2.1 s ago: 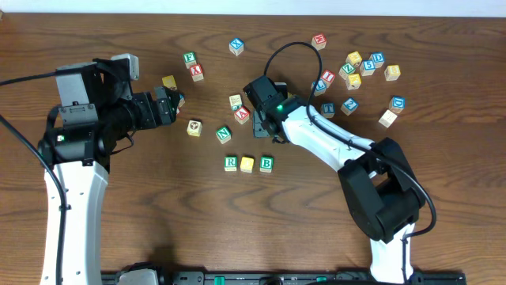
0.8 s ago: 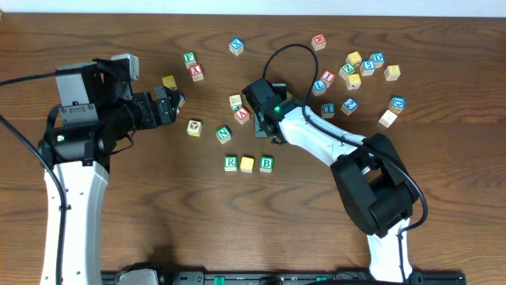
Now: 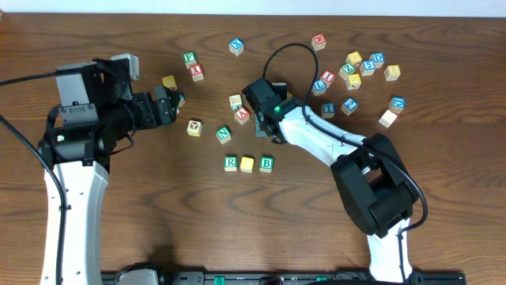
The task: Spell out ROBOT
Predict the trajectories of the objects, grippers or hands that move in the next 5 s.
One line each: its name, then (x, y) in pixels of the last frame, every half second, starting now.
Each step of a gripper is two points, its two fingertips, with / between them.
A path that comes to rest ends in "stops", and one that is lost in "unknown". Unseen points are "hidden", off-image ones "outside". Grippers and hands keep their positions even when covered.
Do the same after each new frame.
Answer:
robot's right gripper: (272, 123)/(280, 123) (274, 125)/(281, 125) (286, 127)/(294, 127) (292, 141)/(300, 141) (284, 171)/(292, 170) (279, 165)/(286, 165) (279, 166)/(287, 165) (279, 166)/(287, 165) (276, 162)/(283, 162) (274, 161)/(282, 161) (271, 161)/(279, 161)

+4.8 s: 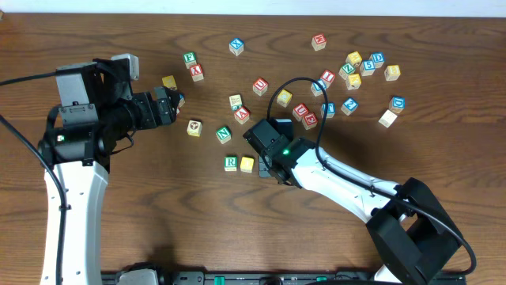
robot's right gripper: (274, 161)/(282, 161) (268, 164)/(275, 163) (266, 162)/(273, 162) (265, 161)/(272, 160) (263, 160)/(271, 159) (263, 160)/(271, 159) (266, 161)/(274, 160) stops

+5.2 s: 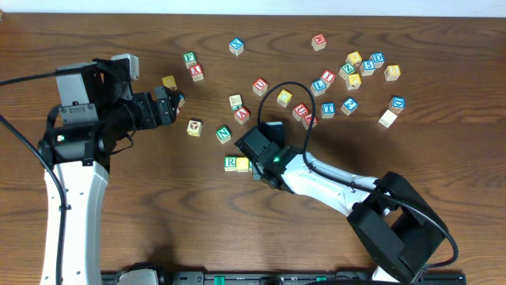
robot's right gripper: (268, 161)/(276, 160) (267, 161)/(277, 161) (265, 162)/(280, 161) (265, 161)/(280, 160) (266, 157)/(282, 156) (264, 131)/(283, 130) (313, 78)/(339, 82) (327, 95)/(353, 98) (321, 106)/(346, 108) (323, 110)/(341, 111) (323, 109)/(341, 110)

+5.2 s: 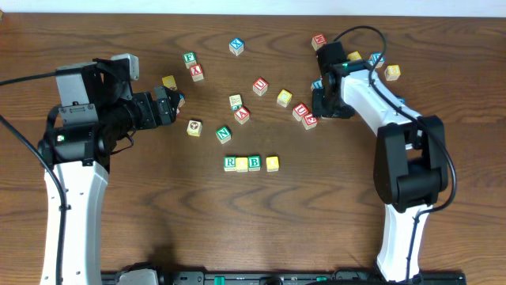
robot's right gripper: (321, 112)/(338, 113) (320, 113)/(333, 114) (323, 113)/(332, 113) (326, 104)/(334, 104) (330, 91)/(339, 91) (322, 128)/(331, 129) (305, 158)/(313, 159) (301, 168)/(309, 169) (292, 170)/(299, 171) (289, 167)/(297, 168) (285, 167)/(293, 168)

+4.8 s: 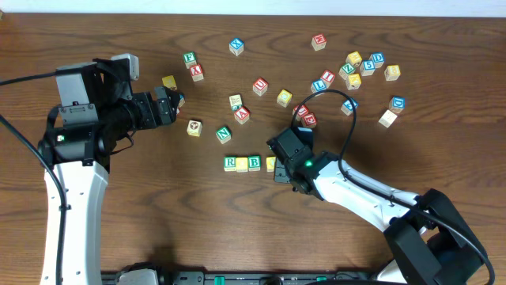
robot's right gripper: (287, 167)/(295, 168) (285, 167)/(293, 168) (284, 168)/(292, 169) (282, 166)/(289, 167) (280, 165)/(288, 166) (278, 164)/(285, 165) (276, 162)/(284, 163) (280, 166)/(288, 166) stops

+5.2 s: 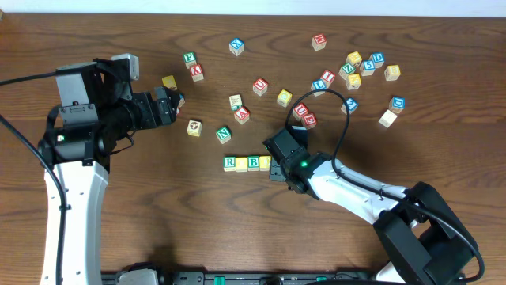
robot's right gripper: (279, 164)/(291, 166) (282, 166)/(293, 167) (281, 164)/(292, 165) (280, 159)/(290, 160) (283, 151)/(293, 152) (306, 146)/(306, 146) (304, 152)/(304, 152) (293, 157)/(293, 157) (291, 158)/(291, 158) (287, 157)/(287, 157) (287, 157)/(287, 157)

